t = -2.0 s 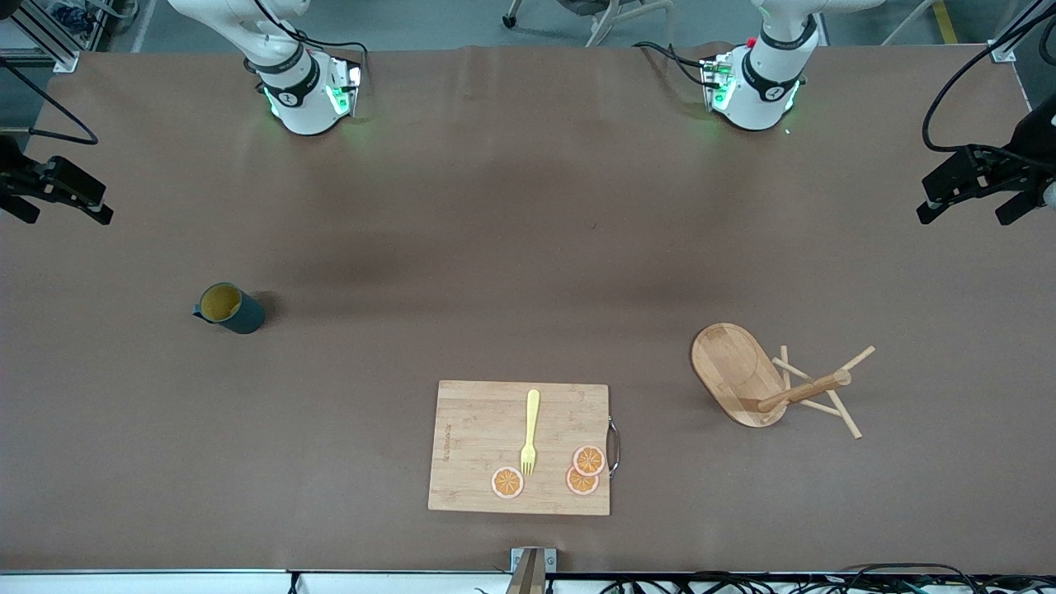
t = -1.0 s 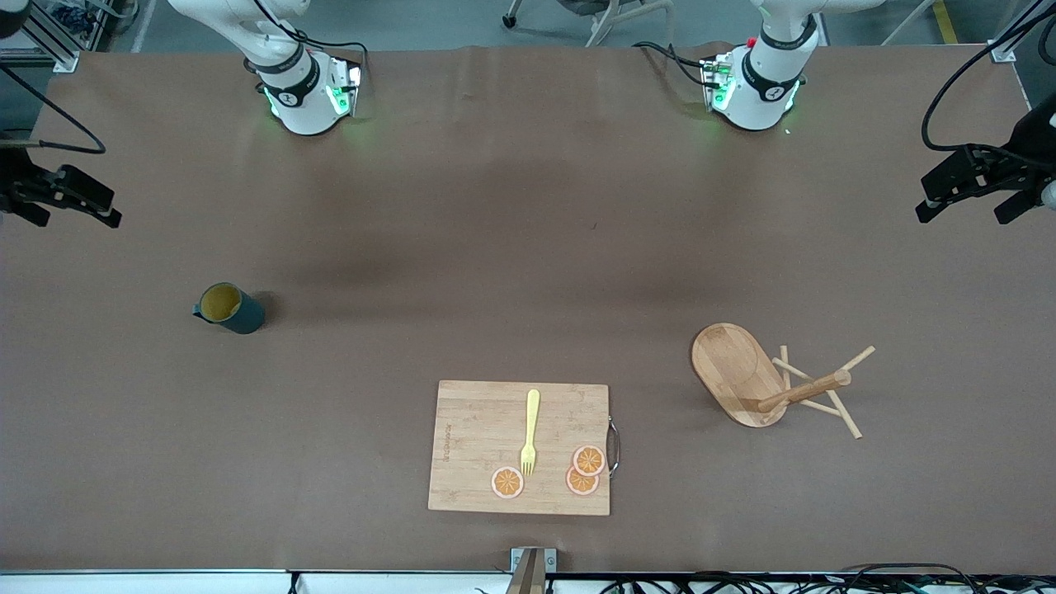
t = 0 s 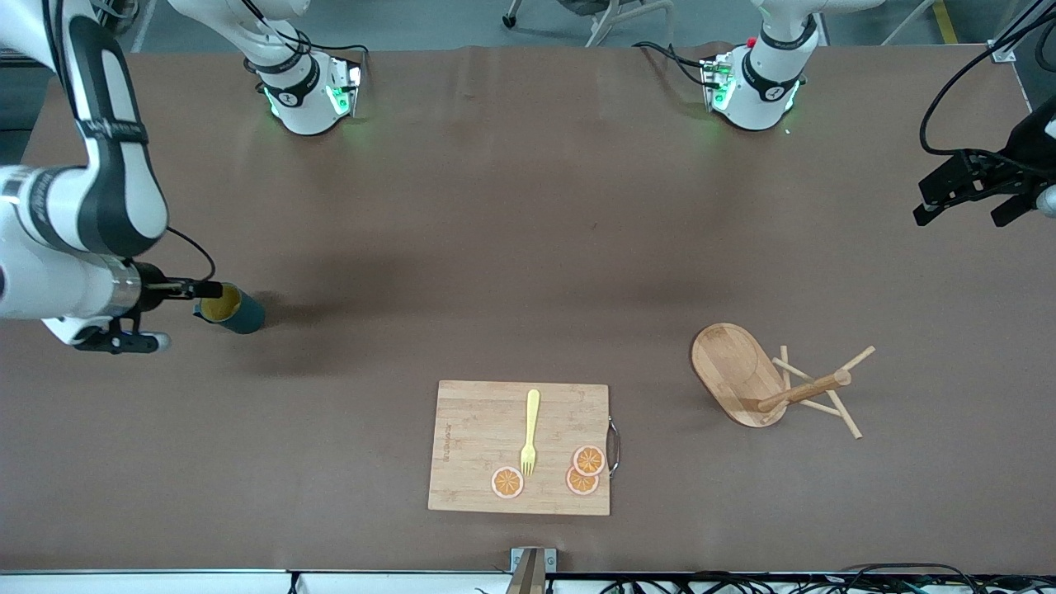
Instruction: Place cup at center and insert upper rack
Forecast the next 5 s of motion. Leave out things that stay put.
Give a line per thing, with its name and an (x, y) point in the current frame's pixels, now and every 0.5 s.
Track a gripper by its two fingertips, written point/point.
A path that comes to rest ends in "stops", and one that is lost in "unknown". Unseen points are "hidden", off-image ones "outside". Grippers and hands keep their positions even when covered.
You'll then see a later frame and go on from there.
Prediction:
dark teal cup: (229, 309) (229, 309) (229, 309) (229, 309) (229, 309) (237, 307) (262, 308) (307, 311) (369, 307) (422, 300) hidden
robot's right gripper: (169, 288)/(218, 290) (197, 303)/(242, 304) (212, 300)/(256, 301) (222, 299)/(263, 300) (230, 301)/(264, 302) (250, 299)/(257, 299) (270, 299)/(273, 299) (316, 302)/(319, 301) (373, 300)/(376, 299) (458, 281)/(461, 281) (496, 283)/(499, 283)

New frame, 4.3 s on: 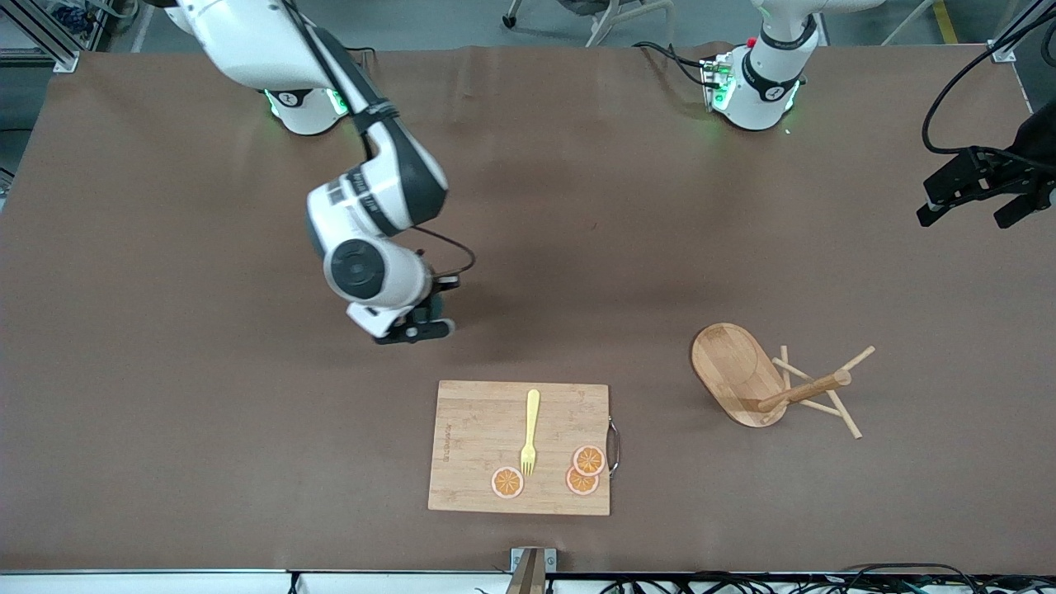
dark teal cup: (422, 300) hidden hidden hidden hidden (551, 282) stops
robot's left gripper: (923, 221)/(995, 223) (917, 221)/(989, 223) (855, 222)/(924, 228) (841, 221)/(911, 227) (837, 219)/(902, 226) (843, 219)/(903, 226) (832, 222)/(891, 229) (751, 204)/(811, 210) (644, 168)/(705, 169) (537, 146)/(595, 139) (480, 160)/(532, 148)
robot's right gripper: (431, 286)/(434, 285) (486, 283)/(489, 283) (524, 275)/(528, 275) (555, 272)/(558, 272) (569, 272)/(572, 273) (562, 268)/(591, 272) (515, 260)/(564, 273) (303, 307)/(355, 326) (90, 331)/(141, 340) (32, 301)/(92, 308) outside/(62, 296)

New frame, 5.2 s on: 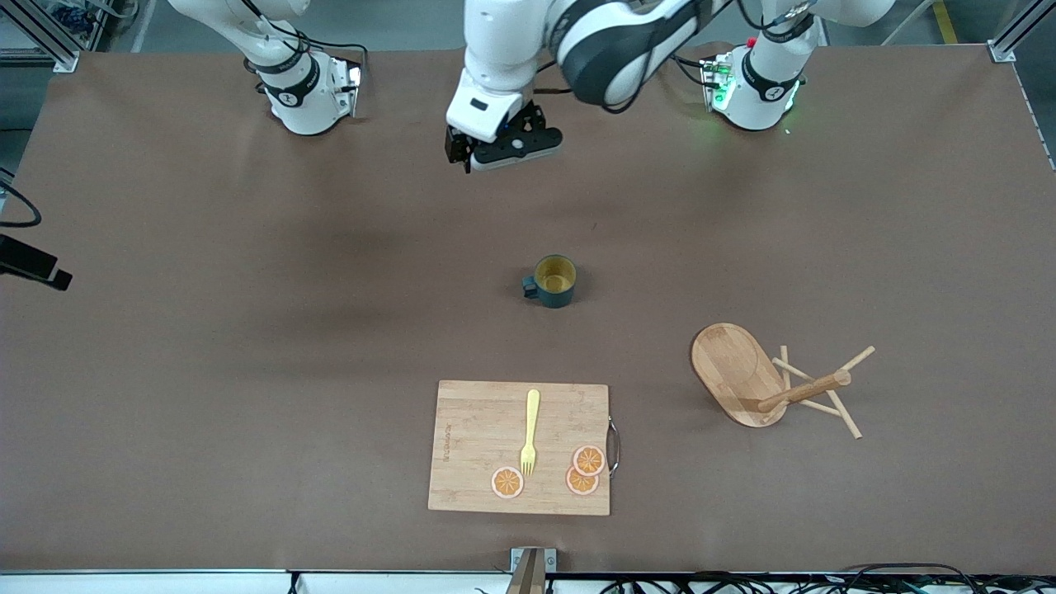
robot's left gripper: (467, 167)/(518, 155) (457, 198)/(500, 183) (459, 216)/(499, 201) (476, 244)/(515, 229) (490, 259)/(529, 244) (493, 266)/(532, 252) (486, 277)/(526, 264) (477, 279)/(518, 268) (478, 281)/(519, 271) (483, 285)/(524, 274) (489, 293)/(530, 281)
robot's right gripper: outside/(65, 283) (25, 254)/(89, 259) (37, 242)/(102, 245) (38, 244)/(105, 246) (43, 244)/(111, 246) (45, 245)/(114, 245) (44, 251)/(116, 251) (39, 249)/(109, 250) (45, 241)/(113, 242) stops

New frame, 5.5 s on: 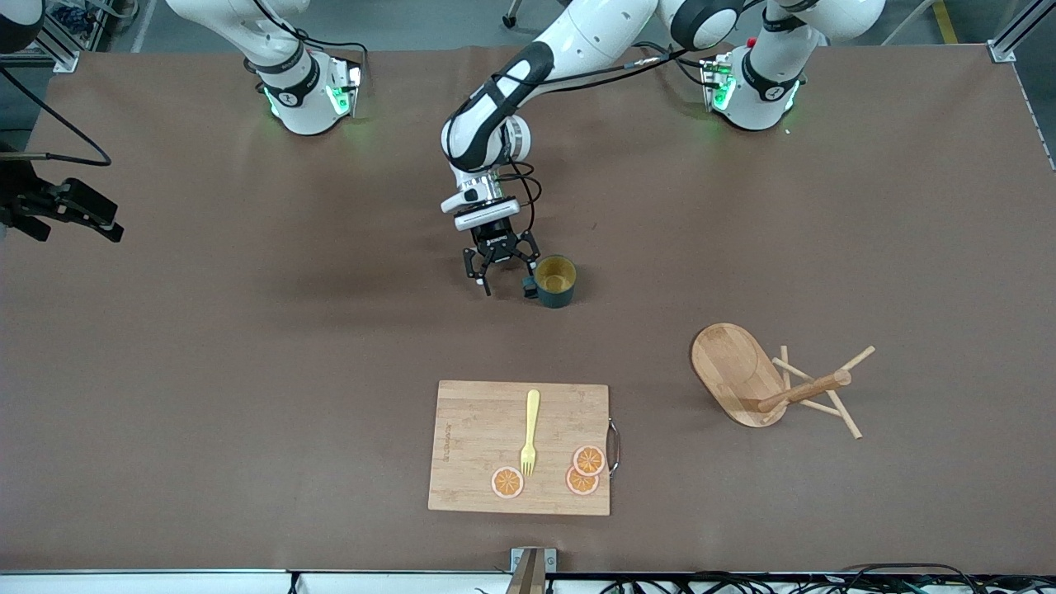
robot's left gripper: (491, 295)/(532, 282) (492, 295)/(532, 283) (492, 297)/(532, 286) (495, 302)/(531, 291) (503, 304)/(527, 297) (508, 304)/(518, 301) (509, 302)/(511, 301) (513, 300)/(516, 299) (521, 303)/(523, 302) (518, 311)/(519, 309) (537, 314)/(538, 311)

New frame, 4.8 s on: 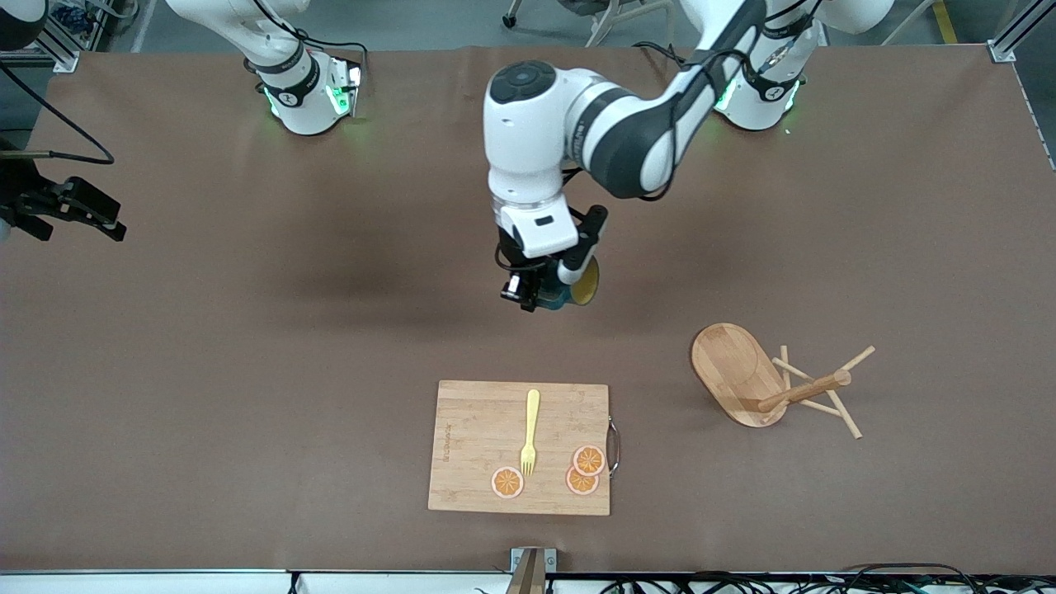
dark teal cup: (566, 282) (577, 279) (591, 276) (623, 272) (655, 273) (691, 286) (717, 299) (725, 308) (732, 318) (744, 327) (757, 335)
robot's left gripper: (526, 308)/(527, 306) (548, 320)/(549, 318) (562, 324)/(563, 321) (588, 313)/(589, 310) (630, 304)/(630, 301) (677, 325)/(677, 322) (703, 333)/(704, 330) (718, 341)/(719, 338) (717, 355)/(717, 352) (732, 364)/(732, 361) (741, 370)/(741, 367)
robot's right gripper: (52, 234)/(120, 235) (57, 234)/(125, 233) (68, 234)/(136, 232) (77, 233)/(145, 230) (60, 231)/(128, 230) (54, 228)/(122, 228) (54, 228)/(122, 228) (52, 228)/(119, 228) (41, 226)/(108, 229) stops

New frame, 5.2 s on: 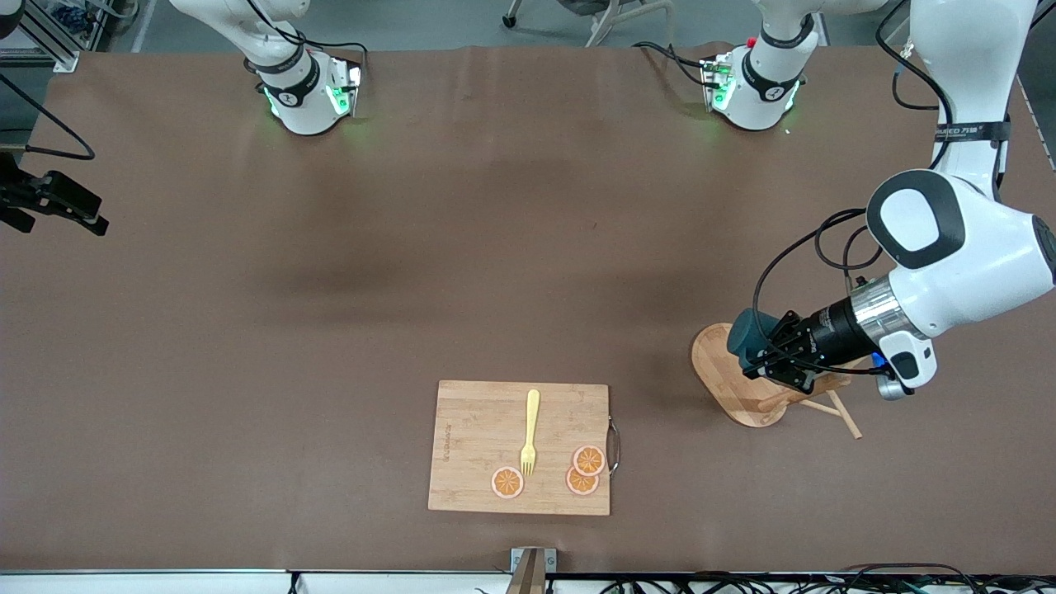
dark teal cup: (764, 340) (771, 345) (778, 350) (779, 356) (773, 364) stops
robot's left gripper: (747, 375)/(747, 373) (752, 382)/(752, 380) (765, 389)/(765, 386) (765, 391)/(765, 386) (770, 408)/(768, 374) (788, 422)/(782, 372) (791, 424)/(784, 374) (822, 417)/(827, 371) (867, 358)/(899, 329) (944, 278)/(997, 264) (952, 229)/(1015, 224)

